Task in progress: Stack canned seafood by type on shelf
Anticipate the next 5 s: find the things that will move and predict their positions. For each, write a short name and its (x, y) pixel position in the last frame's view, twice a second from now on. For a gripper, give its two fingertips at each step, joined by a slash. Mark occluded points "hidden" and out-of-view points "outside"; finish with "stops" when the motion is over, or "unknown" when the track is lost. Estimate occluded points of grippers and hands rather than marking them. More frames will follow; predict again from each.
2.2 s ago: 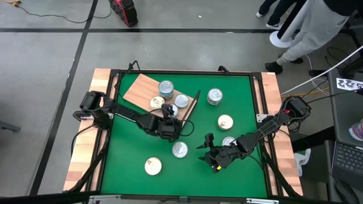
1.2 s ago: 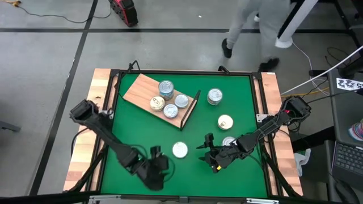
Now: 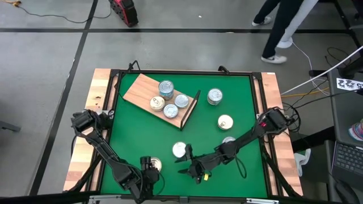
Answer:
gold-lidded seafood can: (153, 165) (157, 162) (159, 156) (164, 157) (167, 158) (170, 159) stops
robot's left gripper: (156, 171)/(156, 181) (159, 167)/(159, 173) (161, 164)/(161, 165) (165, 167)/(165, 167) (170, 165)/(170, 165) (172, 163)/(172, 163) (174, 163)/(174, 163) (174, 163)/(175, 166) (173, 159)/(174, 170) (172, 158)/(172, 168) (171, 159)/(171, 167)
robot's right gripper: (178, 172)/(175, 162) (176, 171)/(172, 162) (176, 168)/(173, 160) (175, 165)/(172, 157) (175, 166)/(172, 158) (176, 164)/(173, 157) (176, 163)/(173, 155) (175, 163)/(173, 157) (175, 164)/(174, 156) stops

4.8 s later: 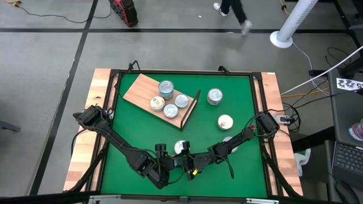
gold-lidded seafood can: (174, 162) (168, 159) (157, 134) (157, 109) (158, 100) stops
robot's left gripper: (171, 159)/(171, 167) (167, 156)/(168, 164) (155, 133)/(156, 141) (157, 103)/(158, 110) (158, 98)/(158, 105) (158, 100)/(158, 106) (158, 100)/(158, 109) (158, 101)/(157, 111) (155, 102)/(155, 111) (158, 101)/(159, 111) (166, 116)/(167, 127)
robot's right gripper: (173, 165)/(173, 158) (173, 166)/(172, 155) (185, 159)/(184, 148) (196, 151)/(194, 139) (206, 145)/(205, 133) (205, 145)/(204, 133) (205, 145)/(204, 133) (205, 145)/(204, 133) (205, 145)/(204, 133) (206, 146)/(205, 134) (213, 142)/(212, 131)

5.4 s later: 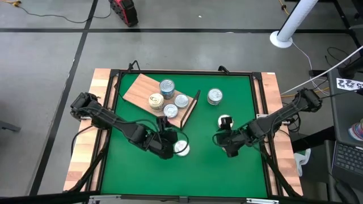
gold-lidded seafood can: (225, 122) (225, 122) (225, 122) (223, 122) (218, 124) (213, 130) (209, 136) (206, 139) (204, 141) (204, 143) (205, 146)
robot's left gripper: (175, 127)/(177, 139) (176, 129)/(178, 141) (177, 130)/(178, 142) (178, 130)/(180, 142) (181, 131)/(183, 143) (191, 138)/(192, 150) (201, 143)/(200, 154) (203, 138)/(202, 148) (205, 138)/(203, 147) (204, 140)/(203, 146) (204, 146)/(203, 152)
robot's right gripper: (219, 142)/(218, 131) (224, 132)/(226, 123) (224, 130)/(225, 125) (222, 128)/(222, 128) (218, 130)/(218, 130) (212, 138)/(212, 138) (208, 141)/(208, 141) (205, 143)/(205, 143) (204, 143)/(204, 143) (204, 143)/(204, 143) (204, 147)/(205, 143)

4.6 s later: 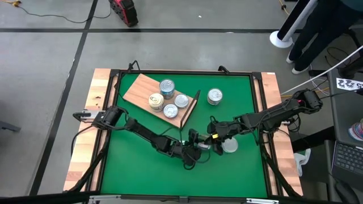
gold-lidded seafood can: (204, 143) (205, 147) (191, 140) (177, 133) (164, 125) (152, 114) (139, 102) (133, 99) (136, 101) (140, 101) (141, 100)
robot's left gripper: (204, 141)/(203, 147) (205, 147)/(203, 154) (199, 149)/(198, 156) (180, 140)/(182, 147) (159, 121)/(162, 129) (153, 108)/(156, 115) (145, 94)/(148, 102) (131, 97)/(135, 103) (134, 98)/(137, 104) (142, 97)/(145, 103) (143, 98)/(145, 107)
robot's right gripper: (205, 145)/(205, 144) (205, 148)/(205, 143) (206, 141)/(206, 136) (211, 133)/(211, 128) (212, 134)/(211, 128) (212, 134)/(211, 128) (213, 134)/(213, 128) (212, 131)/(212, 125) stops

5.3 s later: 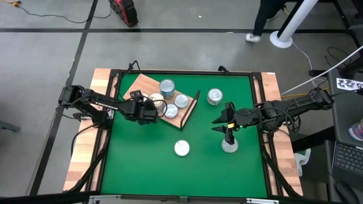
robot's left gripper: (142, 98)/(145, 107) (143, 101)/(145, 110) (144, 99)/(146, 108) (146, 105)/(149, 115) (154, 118)/(157, 129) (160, 126)/(163, 137) stops
robot's right gripper: (212, 129)/(212, 123) (212, 129)/(212, 123) (212, 129)/(212, 123) (212, 129)/(212, 123) (215, 123)/(216, 118) (217, 112)/(218, 107) (218, 105)/(219, 100) (218, 103)/(219, 98) (216, 103)/(216, 99) (215, 102)/(215, 100) (215, 102)/(215, 101)

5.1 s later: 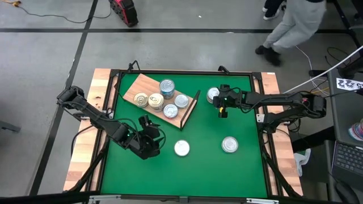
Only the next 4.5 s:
silver pull-tab can: (214, 95) (216, 96) (215, 97) (215, 97) (213, 94) (212, 88) (210, 82) (202, 78) (190, 77) (180, 78)
robot's left gripper: (161, 126)/(164, 137) (161, 126)/(164, 137) (166, 129)/(169, 140) (170, 130)/(172, 142) (171, 129)/(173, 141) (171, 129)/(173, 141) (171, 129)/(173, 141) (171, 126)/(173, 139) stops
robot's right gripper: (215, 102)/(215, 102) (216, 100)/(216, 100) (214, 102)/(214, 102) (214, 101)/(214, 101) (213, 98)/(213, 98) (214, 94)/(214, 94) (211, 86)/(211, 86) (204, 83)/(204, 83) (192, 82)/(192, 82) (179, 83)/(179, 83)

